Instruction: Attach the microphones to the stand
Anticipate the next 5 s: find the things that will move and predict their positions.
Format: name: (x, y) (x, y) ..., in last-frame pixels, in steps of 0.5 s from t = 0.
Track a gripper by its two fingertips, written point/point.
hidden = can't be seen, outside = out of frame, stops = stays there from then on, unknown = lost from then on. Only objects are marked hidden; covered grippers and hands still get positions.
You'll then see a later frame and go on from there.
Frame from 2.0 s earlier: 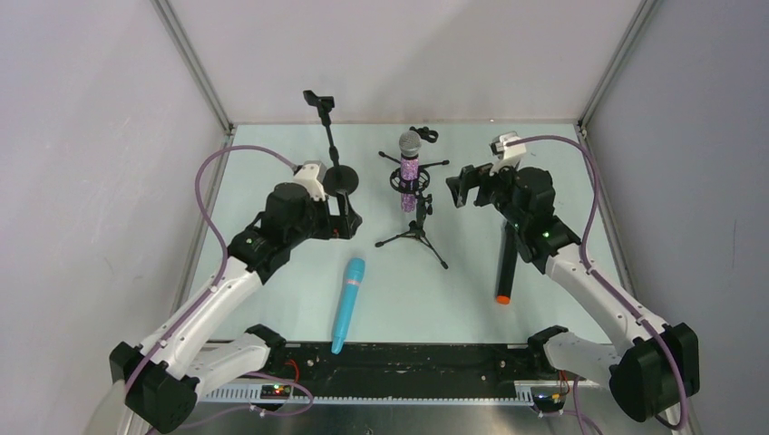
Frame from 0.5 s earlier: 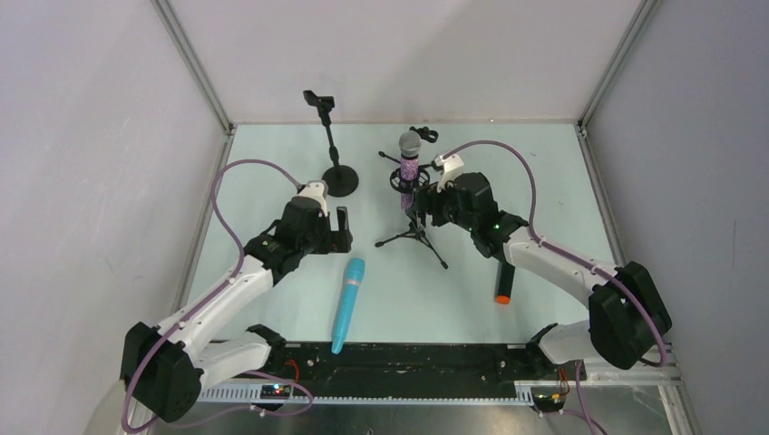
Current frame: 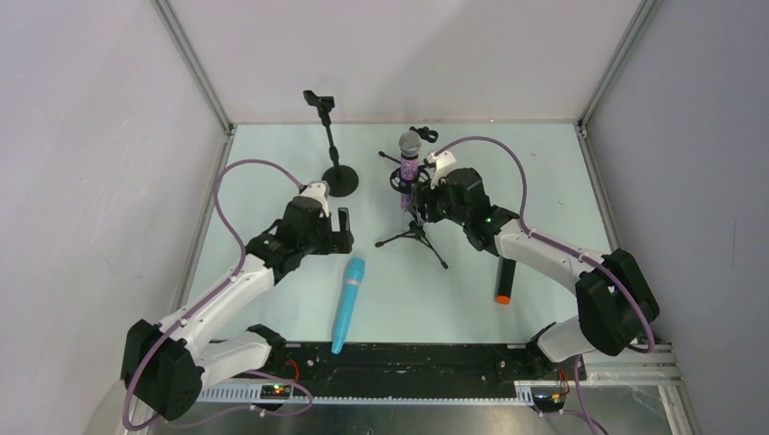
purple glitter microphone: (408, 171) (408, 171) (410, 170) (412, 165) (419, 154) (426, 140) (438, 124) (478, 89) (526, 79) (567, 75) (571, 81)
black tripod stand with ring shock mount: (416, 214) (416, 214) (416, 213) (420, 211) (426, 206) (432, 197) (442, 181) (471, 150) (512, 142) (546, 140) (550, 143)
robot's right gripper: (408, 206)/(426, 198) (410, 202)/(421, 196) (410, 201)/(421, 196) (413, 196)/(424, 191) (417, 186)/(429, 180) (426, 175)/(438, 169) (432, 161)/(445, 154) (467, 126)/(482, 121) (515, 109)/(530, 107) (551, 105)/(566, 105) (555, 108)/(569, 109)

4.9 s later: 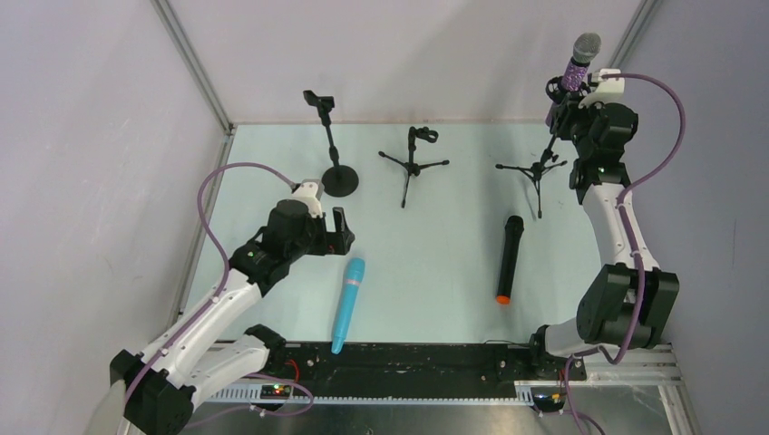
purple glitter microphone: (572, 79) (568, 88) (568, 92) (570, 93) (573, 98) (569, 124) (567, 138) stops
black tripod stand with ring shock mount: (550, 142) (547, 149) (547, 152) (548, 153) (550, 155) (550, 167) (549, 173) stops
robot's left gripper: (320, 234)/(353, 236) (319, 234)/(351, 236) (318, 233)/(350, 235) (318, 233)/(350, 235) (318, 233)/(350, 235) (318, 233)/(350, 235) (318, 233)/(350, 235) (318, 233)/(350, 235) (318, 234)/(351, 235) (320, 237)/(353, 239) (317, 249)/(349, 249)
robot's right gripper: (555, 107)/(570, 107) (552, 116)/(566, 116) (553, 117)/(566, 118) (555, 119)/(568, 120) (557, 118)/(570, 120) (550, 125)/(563, 128) (547, 155)/(558, 158) (536, 158)/(560, 163) (521, 172)/(552, 180) (522, 173)/(553, 184) (521, 191)/(551, 205)

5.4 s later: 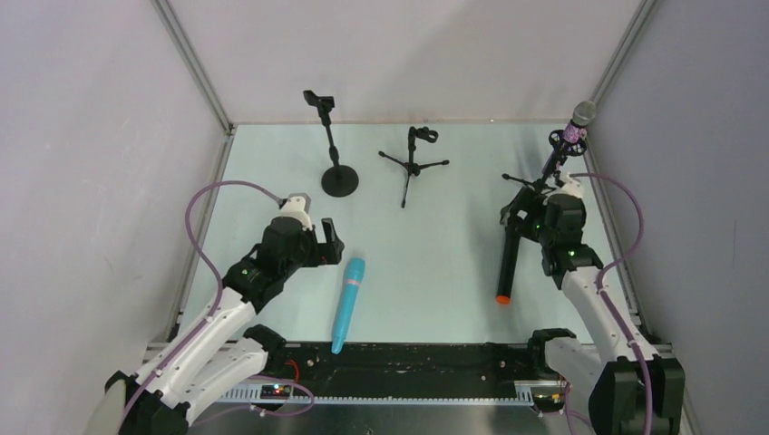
robot's left gripper: (309, 245)/(342, 244) (308, 209)/(343, 208) (290, 179)/(329, 180) (269, 188)/(310, 190) (270, 207)/(309, 211) (273, 212)/(312, 216) stops
robot's right gripper: (503, 210)/(533, 222) (450, 232)/(482, 234) (420, 195)/(451, 194) (407, 163)/(436, 162) (420, 130)/(448, 131) (417, 116)/(439, 111) (402, 135)/(420, 126) (409, 158)/(423, 152) (409, 148)/(427, 139) (406, 139)/(421, 129) (404, 148)/(420, 136)

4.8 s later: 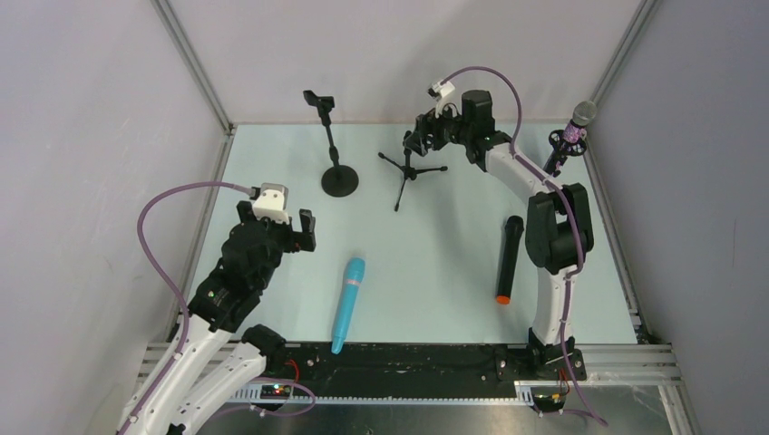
small black tripod stand with clip: (410, 165) (408, 168) (407, 176) (407, 204) (407, 232) (408, 243) stops
robot's left gripper: (275, 212)/(314, 217) (277, 212)/(315, 218) (278, 212)/(316, 218) (279, 213)/(317, 219) (279, 213)/(318, 219) (280, 213)/(318, 220) (281, 213)/(319, 220) (281, 213)/(319, 220) (297, 218)/(332, 225) (315, 245)/(344, 246) (311, 247)/(338, 249)
robot's right gripper: (404, 143)/(420, 130) (408, 146)/(414, 142) (411, 154)/(418, 150) (414, 162)/(419, 155) (411, 208)/(414, 199) (411, 225)/(413, 215) (412, 234)/(417, 207) (419, 232)/(432, 202) (438, 233)/(464, 207) (461, 256)/(485, 242) (466, 260)/(488, 252)

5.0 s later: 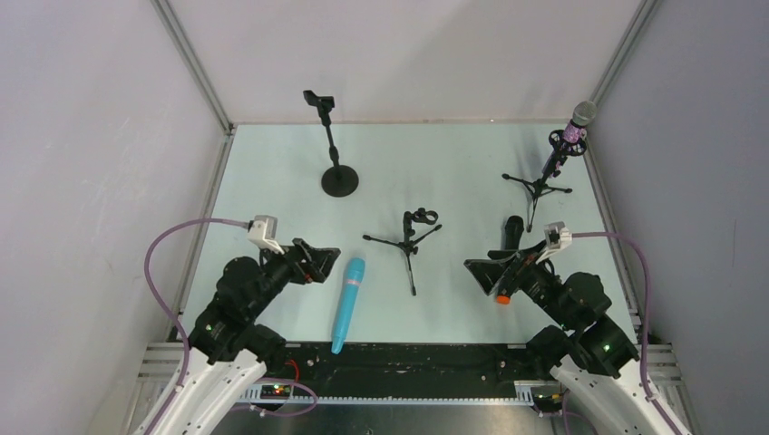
light blue microphone: (347, 304) (347, 304) (347, 304) (347, 304) (346, 304) (343, 298) (349, 280) (355, 284) (361, 289) stops
robot's left gripper: (311, 247)/(338, 248) (317, 258)/(344, 256) (322, 275)/(352, 270) (334, 282)/(362, 284) (348, 282)/(359, 284) (346, 273)/(359, 276) (353, 254)/(363, 257) (366, 259)/(372, 265) (376, 266)/(380, 272) (374, 267)/(377, 274) (370, 264)/(373, 271)
robot's right gripper: (466, 260)/(488, 252) (455, 261)/(479, 258) (450, 267)/(474, 267) (449, 271)/(474, 273) (449, 272)/(475, 274) (453, 272)/(479, 275) (451, 274)/(475, 275) (434, 284)/(448, 275) (398, 299)/(402, 282) (362, 296)/(360, 279) (355, 297)/(351, 285)

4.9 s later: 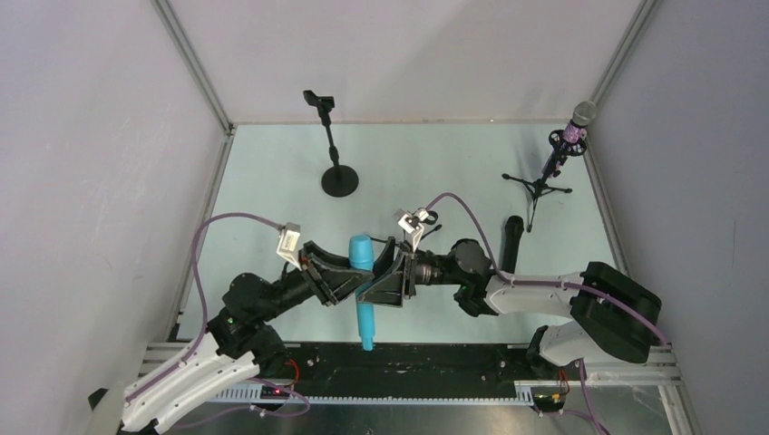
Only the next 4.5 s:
light blue microphone: (364, 291) (365, 292) (366, 293) (392, 270) (430, 256) (446, 251) (452, 243) (457, 231) (460, 202) (455, 169)
robot's left gripper: (371, 264)/(374, 271) (369, 264)/(371, 271) (365, 256)/(373, 271) (359, 255)/(372, 264) (346, 270)/(370, 269) (331, 260)/(362, 262) (327, 228)/(363, 234) (343, 219)/(377, 224) (334, 218)/(369, 221) (335, 214)/(370, 220)
robot's right gripper: (356, 297)/(351, 284) (353, 293)/(351, 287) (353, 295)/(352, 289) (378, 267)/(381, 261) (427, 249)/(434, 244) (435, 252)/(443, 247) (439, 248)/(448, 243) (447, 228)/(457, 223) (449, 197)/(460, 192) (442, 168)/(453, 161)

